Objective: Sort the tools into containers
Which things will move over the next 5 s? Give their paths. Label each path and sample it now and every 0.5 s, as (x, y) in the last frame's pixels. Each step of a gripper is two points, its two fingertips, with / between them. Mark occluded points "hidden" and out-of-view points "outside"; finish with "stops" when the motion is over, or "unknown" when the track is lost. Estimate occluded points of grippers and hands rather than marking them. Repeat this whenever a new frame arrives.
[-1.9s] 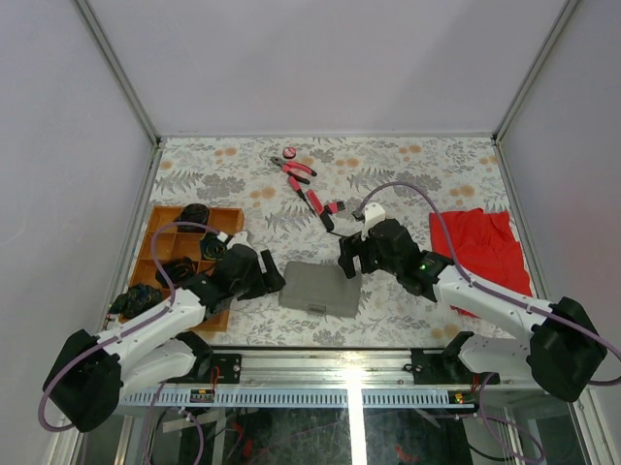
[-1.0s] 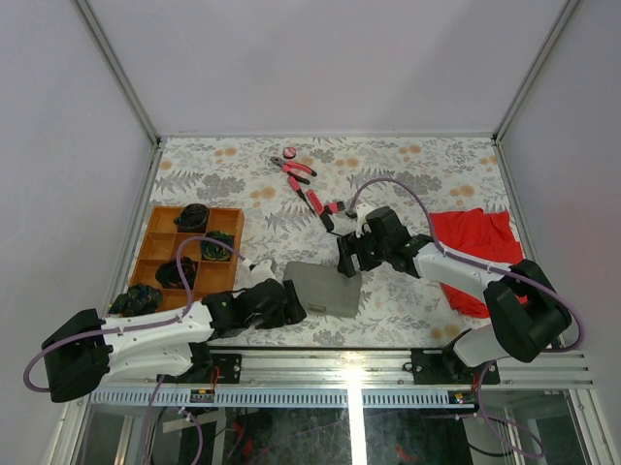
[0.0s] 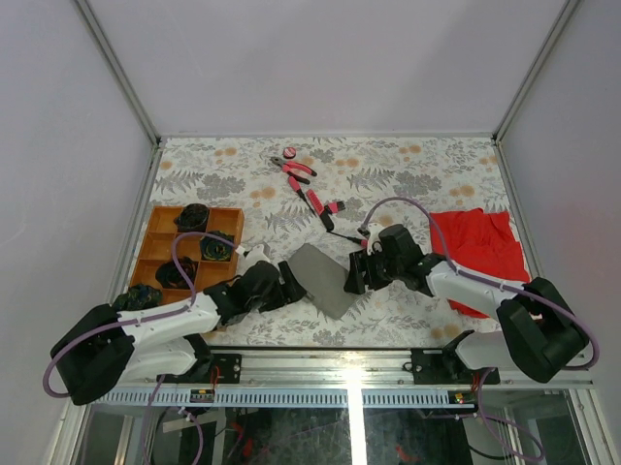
robot's left gripper: (282, 298)/(303, 291) (284, 282)/(305, 275) (279, 273)/(301, 267) (287, 287)/(306, 282) (293, 290)/(304, 286) (294, 292)/(301, 289) (297, 289)/(302, 286) (301, 284)/(302, 284) (299, 279)/(299, 279) (295, 275)/(296, 274) (296, 269)/(297, 268)
robot's right gripper: (345, 288)/(361, 281) (349, 296)/(365, 292) (355, 280)/(377, 276) (341, 279)/(359, 274) (340, 278)/(358, 274) (340, 280)/(357, 276) (340, 281)/(357, 276) (340, 282)/(357, 277) (350, 261)/(372, 256) (360, 263)/(385, 259) (369, 259)/(395, 256)

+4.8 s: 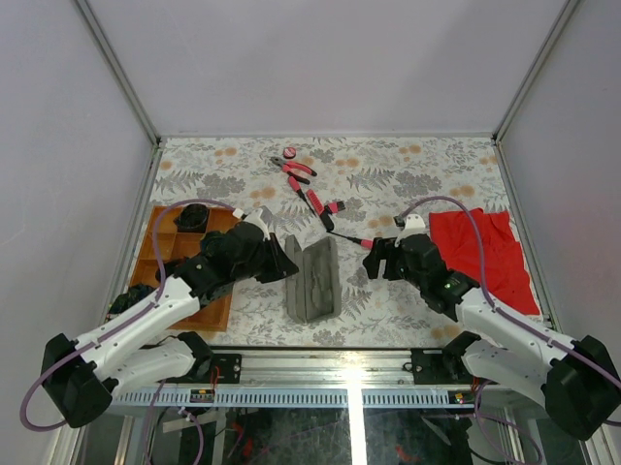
grey plastic tool case: (313, 279) (320, 288) (323, 293) (328, 293) (333, 292) stops
robot's left gripper: (296, 269)/(297, 269) (294, 270)/(295, 270) (293, 272)/(294, 272) (280, 279)/(281, 279) (261, 285)/(275, 281) (273, 267)/(286, 265) (257, 246)/(283, 241) (246, 254)/(280, 247) (241, 250)/(275, 245) (232, 248)/(265, 241) (234, 249)/(267, 241)
robot's right gripper: (364, 261)/(389, 258) (379, 254)/(406, 252) (347, 276)/(359, 271) (353, 288)/(363, 286) (360, 285)/(372, 283) (360, 269)/(377, 264) (344, 240)/(365, 233) (327, 224)/(348, 218) (326, 223)/(347, 217) (319, 219)/(338, 212) (321, 221)/(335, 215)

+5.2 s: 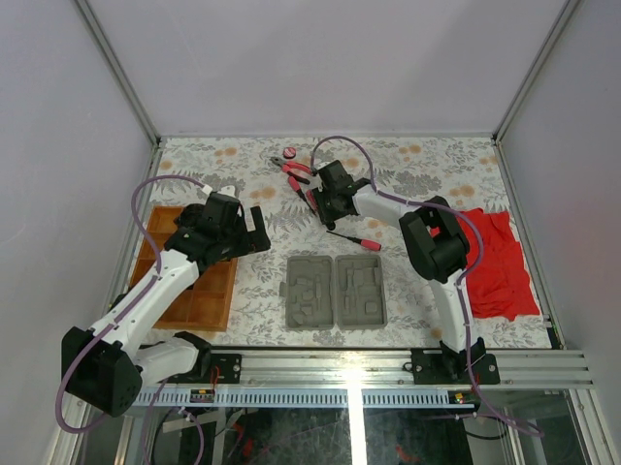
pink and black utility knife: (321, 209) (324, 204) (328, 211) (333, 228) (323, 236) (305, 249) (303, 251) (302, 250) (302, 246) (313, 238) (305, 246)
robot's left gripper: (234, 249)/(267, 241) (232, 249)/(265, 242) (222, 243)/(255, 234) (232, 237)/(263, 228) (258, 235)/(281, 227) (270, 227)/(290, 220) (280, 231)/(297, 226) (285, 235)/(297, 231) (290, 232)/(299, 230) (288, 223)/(295, 231) (290, 208)/(292, 232)
robot's right gripper: (323, 220)/(332, 216) (325, 220)/(333, 217) (333, 218)/(341, 215) (336, 244)/(343, 242) (329, 248)/(334, 246) (308, 265)/(313, 263) (302, 266)/(309, 263) (305, 265)/(313, 260) (303, 264)/(312, 259) (317, 251)/(326, 245) (307, 265)/(313, 256)

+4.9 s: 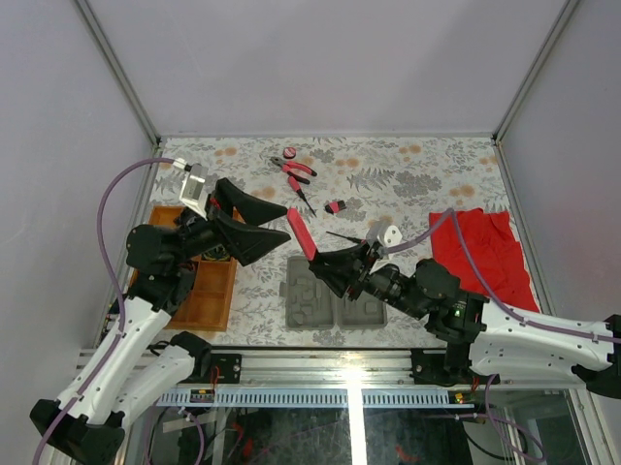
pink and black utility knife: (309, 246) (285, 246) (283, 243) (288, 234) (292, 235) (309, 267) (322, 290) stops
robot's left gripper: (288, 207)/(291, 229) (297, 219)/(294, 237) (294, 229)/(293, 235) (299, 214)/(301, 217) (294, 219)/(299, 219) (313, 253)/(319, 252) (317, 277)/(324, 276) (319, 283)/(326, 282) (314, 283)/(330, 281) (302, 265)/(318, 262) (274, 285)/(290, 281)
robot's right gripper: (310, 264)/(316, 254) (288, 269)/(292, 260) (286, 269)/(289, 260) (300, 258)/(317, 238) (316, 256)/(341, 241) (349, 241)/(369, 237) (355, 253)/(374, 250) (355, 257)/(374, 254) (353, 258)/(373, 255) (355, 261)/(372, 258) (348, 270)/(364, 266)

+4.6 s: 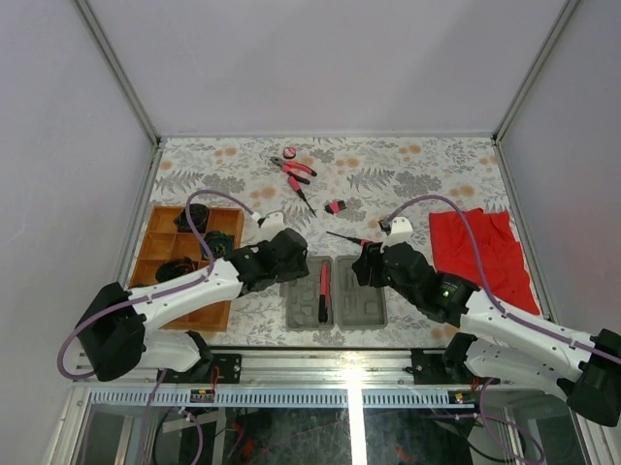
robot's left gripper: (287, 269)/(304, 266) (278, 286)/(293, 282) (288, 288)/(291, 287) (284, 288)/(285, 287) stops
robot's right gripper: (353, 264)/(370, 261) (347, 271)/(364, 267) (347, 271)/(363, 268) (349, 270)/(364, 266) (348, 273)/(361, 269) (326, 285)/(332, 282) (319, 285)/(327, 282) (316, 285)/(322, 283) (310, 285)/(315, 282) (319, 282)/(325, 279) (319, 283)/(324, 281)

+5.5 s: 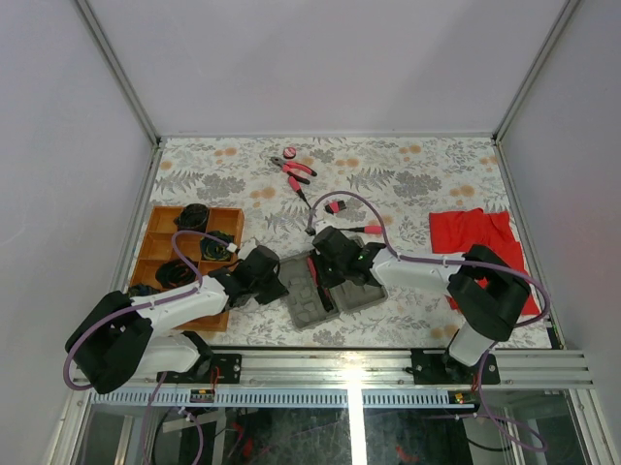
robot's right gripper: (318, 281)/(320, 280) (318, 281)/(320, 280) (318, 281)/(319, 281) (319, 284)/(320, 283) (318, 285)/(320, 284) (312, 283)/(322, 277) (334, 266)/(351, 259) (364, 251)/(383, 246) (357, 233)/(376, 225) (353, 234)/(370, 223) (352, 236)/(365, 223)

